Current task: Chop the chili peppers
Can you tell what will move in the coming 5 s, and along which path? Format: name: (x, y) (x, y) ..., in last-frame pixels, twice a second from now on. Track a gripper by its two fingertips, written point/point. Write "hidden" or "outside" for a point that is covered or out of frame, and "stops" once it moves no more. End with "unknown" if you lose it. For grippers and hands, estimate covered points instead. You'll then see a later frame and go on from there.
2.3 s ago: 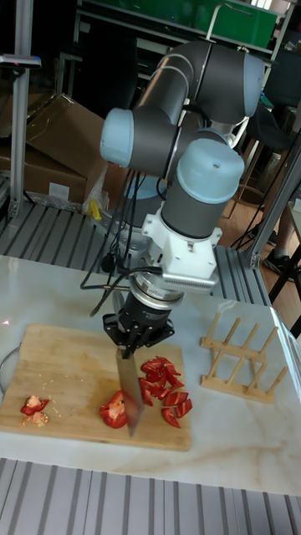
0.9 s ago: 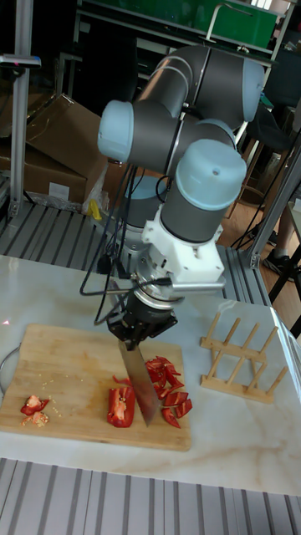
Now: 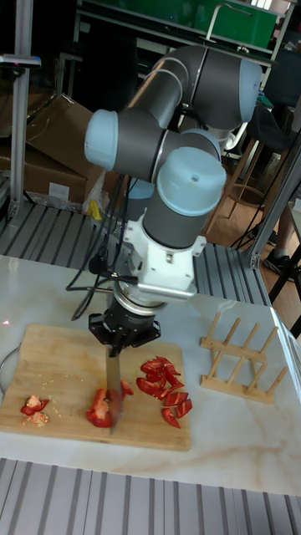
steel cleaver: (113, 374) (116, 372) (119, 368) (121, 366) (119, 370) (118, 373) (119, 380) (121, 388) (122, 395) (125, 397) (128, 399)
large red chili pepper: (103, 407) (97, 405) (89, 403) (83, 401) (83, 401) (83, 401) (83, 400) (83, 399) (83, 399) (86, 399) (90, 400)
pointed red pepper slice: (124, 387) (119, 387) (113, 387) (108, 386) (108, 386) (108, 386) (108, 386) (108, 385) (109, 385) (111, 385) (114, 384)
black robot gripper: (111, 356)/(115, 356) (112, 354)/(116, 353) (112, 351)/(116, 350) (112, 350)/(115, 349) (108, 354)/(112, 353) (105, 358)/(109, 356) (106, 365)/(110, 363) (107, 372)/(111, 370) (108, 378)/(112, 376) (111, 381)/(114, 379) (113, 383)/(117, 381)

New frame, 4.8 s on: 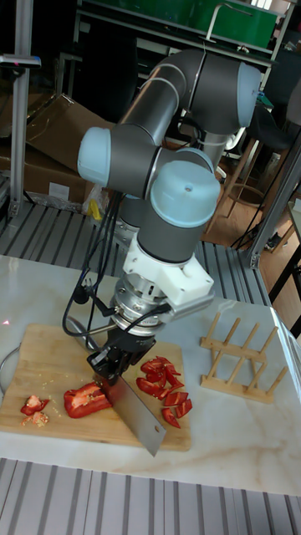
steel cleaver: (126, 399) (130, 400) (131, 392) (132, 384) (128, 382) (124, 380) (127, 380) (133, 381) (138, 381) (138, 383) (137, 384)
large red chili pepper: (88, 400) (94, 400) (89, 401) (85, 402) stops
pointed red pepper slice: (112, 385) (116, 384) (115, 382) (113, 379) (113, 379) (112, 379) (115, 379) (118, 378) (122, 377) (123, 377) (125, 377)
black robot gripper: (112, 383)/(116, 381) (115, 384)/(119, 382) (117, 377)/(121, 375) (119, 369)/(123, 367) (115, 367)/(119, 365) (111, 365)/(115, 363) (115, 365)/(119, 363) (122, 365)/(125, 363) (128, 364)/(132, 363) (128, 366)/(131, 364) (127, 367)/(131, 365)

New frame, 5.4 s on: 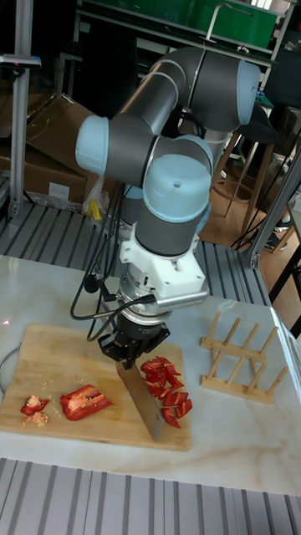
steel cleaver: (137, 385) (139, 385) (140, 385) (132, 384) (117, 382) (103, 381) (95, 379) (91, 377) (89, 374) (97, 368) (119, 370)
large red chili pepper: (85, 402) (85, 402) (85, 402) (85, 402) (85, 402) (85, 402) (86, 400) (89, 396) (93, 392) (102, 385) (104, 387)
pointed red pepper slice: (126, 377) (131, 377) (135, 377) stops
black robot gripper: (127, 368)/(131, 366) (129, 367)/(133, 366) (131, 367)/(135, 365) (123, 365)/(127, 364) (108, 363)/(112, 361) (93, 360)/(97, 359) (85, 359)/(89, 358) (81, 359)/(84, 357) (79, 357)/(83, 356) (87, 351)/(91, 350) (109, 353)/(113, 351)

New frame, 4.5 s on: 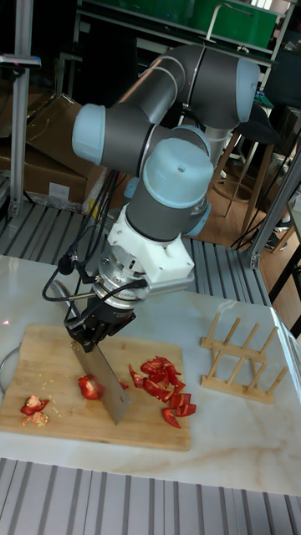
steel cleaver: (97, 368) (119, 370) (122, 374) (126, 379) (128, 382) (125, 378) (123, 374) (120, 376) (118, 377) (121, 376) (126, 376)
large red chili pepper: (102, 385) (104, 387) (104, 386) (105, 386) (105, 386) (105, 386) (104, 386) (104, 386) (104, 386) (106, 387) (110, 387)
black robot gripper: (87, 351)/(91, 350) (109, 353)/(113, 351) (111, 358)/(115, 356) (114, 363)/(118, 361) (115, 366)/(119, 364) (114, 362)/(117, 360) (112, 358)/(116, 357) (109, 360)/(113, 358) (107, 361)/(111, 359) (110, 361)/(114, 359) (114, 360)/(118, 358)

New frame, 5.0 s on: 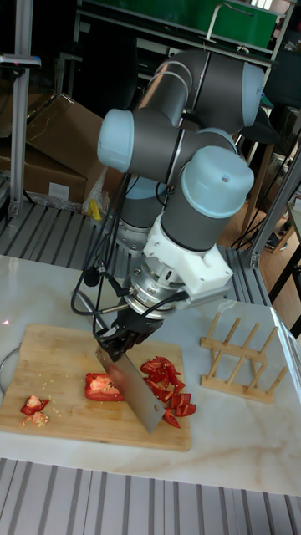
steel cleaver: (126, 376) (125, 372) (125, 367) (129, 372) (133, 380) (133, 383) (130, 384) (131, 386) stops
black robot gripper: (114, 360)/(118, 358) (114, 356)/(118, 354) (114, 351)/(118, 349) (117, 356)/(121, 354) (122, 362)/(126, 360) (122, 365)/(126, 363) (119, 366)/(123, 364) (121, 368)/(125, 366) stops

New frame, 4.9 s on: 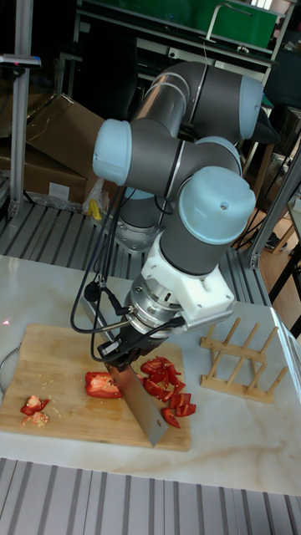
steel cleaver: (132, 386) (131, 388) (130, 389) (129, 391) (129, 392) (128, 393) (128, 393) (127, 393) (127, 394) stops
black robot gripper: (120, 370)/(124, 368) (119, 372)/(123, 370) (119, 374)/(122, 372) (118, 376)/(121, 374) (117, 377)/(121, 375) (117, 378)/(121, 376) (116, 378)/(120, 376) (116, 378)/(119, 376) (115, 379)/(119, 377) stops

